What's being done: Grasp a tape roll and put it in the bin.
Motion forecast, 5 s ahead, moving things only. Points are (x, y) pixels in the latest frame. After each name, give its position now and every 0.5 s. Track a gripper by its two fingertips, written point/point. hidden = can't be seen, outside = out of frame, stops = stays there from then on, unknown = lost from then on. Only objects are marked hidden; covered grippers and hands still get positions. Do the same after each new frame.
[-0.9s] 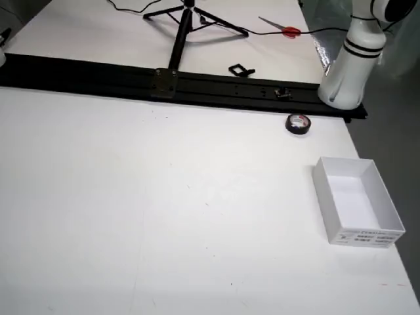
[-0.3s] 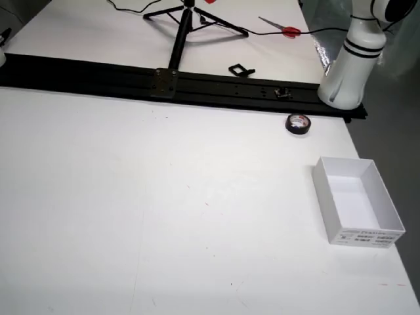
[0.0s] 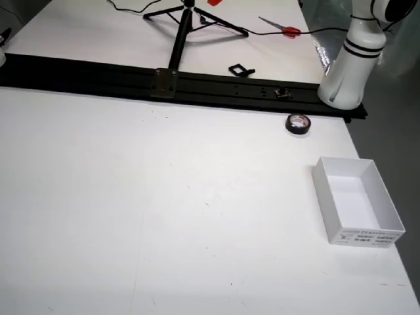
gripper: outside (253, 22)/(251, 20) (282, 68)/(272, 60) (295, 97)/(282, 87) (306, 114)/(294, 101) (310, 124)/(300, 110) (305, 132)/(296, 117) (296, 129)/(295, 127) (293, 128)/(293, 128) (295, 126)/(294, 125) (302, 121)/(301, 120)

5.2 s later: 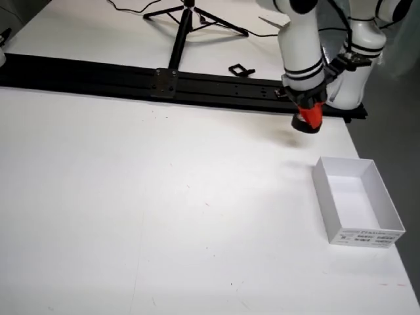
black tape roll: (306, 123) (348, 135) (381, 165) (372, 174) (364, 182) (360, 209) (366, 219) stops
gripper: (313, 120)/(312, 120) (359, 128)/(358, 128) (396, 156)/(396, 156) (391, 173)/(391, 173) (377, 174)/(376, 174) (381, 180)/(364, 168) (366, 172)/(365, 172) (335, 144)/(335, 144) (288, 88)/(288, 88) (252, 35)/(252, 35) (223, 2)/(224, 2)

